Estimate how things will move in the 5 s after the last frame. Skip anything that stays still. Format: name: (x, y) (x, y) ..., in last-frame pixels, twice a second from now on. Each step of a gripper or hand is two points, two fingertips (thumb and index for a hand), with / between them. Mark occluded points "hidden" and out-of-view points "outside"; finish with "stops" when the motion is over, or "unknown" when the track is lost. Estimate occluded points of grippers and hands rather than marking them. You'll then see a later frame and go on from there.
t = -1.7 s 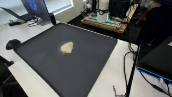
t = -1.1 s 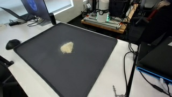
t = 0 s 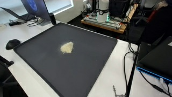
white VR controller: hidden hidden hidden hidden hidden hidden hidden hidden hidden (146, 9) (152, 19)
hand on the left: outside outside outside (127, 1)/(126, 2) outside outside outside outside (123, 13)/(120, 16) outside outside
hand on the right: outside outside outside outside outside outside outside outside outside (146, 10)/(137, 15) (150, 20)/(141, 25)

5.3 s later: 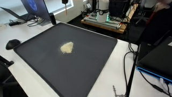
thin wooden stick: (66, 8) (65, 7) (70, 26) (73, 40) (72, 46) (68, 48) (63, 47) (60, 44) (60, 41) (62, 39) (63, 38)
white VR controller: hidden hidden hidden hidden (168, 3) (156, 3) hidden hidden hidden hidden hidden
hand on the right: outside outside outside outside (168, 2)/(164, 8) (155, 2)/(150, 7) outside outside outside outside outside
gripper: (63, 2)/(65, 2) outside/(65, 1) (68, 20)/(69, 21) (72, 36)/(73, 36) (71, 43)/(73, 44) (67, 45)/(68, 45) (60, 44)/(62, 45) (58, 41)/(59, 41) (58, 38)/(59, 38) (59, 36)/(60, 36) (61, 34)/(61, 34)

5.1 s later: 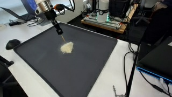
thin wooden stick: (63, 38) (63, 38) (60, 39) (57, 40) (59, 40) (61, 36) (62, 33) (64, 31) (65, 32) (66, 33) (67, 30)
gripper: (61, 34)/(61, 34) (61, 34)/(62, 34) (59, 35)/(58, 35) (57, 36)/(57, 36) (59, 37)/(59, 37) (62, 33)/(62, 32) (65, 30)/(64, 30) (65, 28)/(64, 27) (64, 26)/(64, 26) (66, 29)/(66, 29) (62, 28)/(62, 28)

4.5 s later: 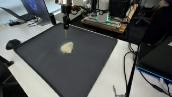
thin wooden stick: (66, 33) (67, 30) (68, 27) (68, 30) (68, 37) (69, 41) (71, 42) (74, 44) (75, 46) (72, 49) (69, 48)
gripper: (66, 29)/(66, 29) (61, 27)/(62, 28) (63, 19)/(65, 20) (68, 27)/(69, 27) (69, 34)/(70, 35) (70, 38)/(71, 39) (73, 40)/(74, 41) (77, 42)/(78, 43) (78, 45)/(79, 46) (75, 47)/(76, 48) (69, 47)/(70, 48)

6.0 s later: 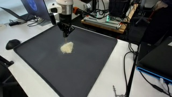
thin wooden stick: (66, 40) (66, 40) (67, 41) (67, 44) (68, 46) (68, 47) (68, 47) (68, 47) (68, 45) (69, 42) (71, 40)
gripper: (65, 36)/(66, 37) (65, 36)/(66, 36) (66, 38)/(67, 38) (66, 40)/(67, 40) (67, 43)/(68, 43) (67, 44)/(68, 45) (67, 44)/(68, 45) (67, 44)/(68, 44) (67, 41)/(68, 42) (68, 38)/(69, 39) (71, 37)/(73, 38)

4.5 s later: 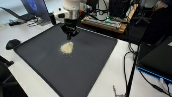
thin wooden stick: (69, 42) (71, 41) (71, 44) (73, 49) hidden hidden (64, 50) (62, 47) (60, 44) (59, 43) (59, 43)
gripper: (68, 38)/(70, 39) (71, 37)/(73, 38) (73, 41)/(74, 42) (74, 47)/(75, 48) (74, 51)/(75, 52) (70, 53)/(71, 54) (65, 49)/(66, 49) (61, 44)/(62, 44) (59, 40)/(60, 40) (56, 38)/(57, 39) (56, 39)/(57, 39)

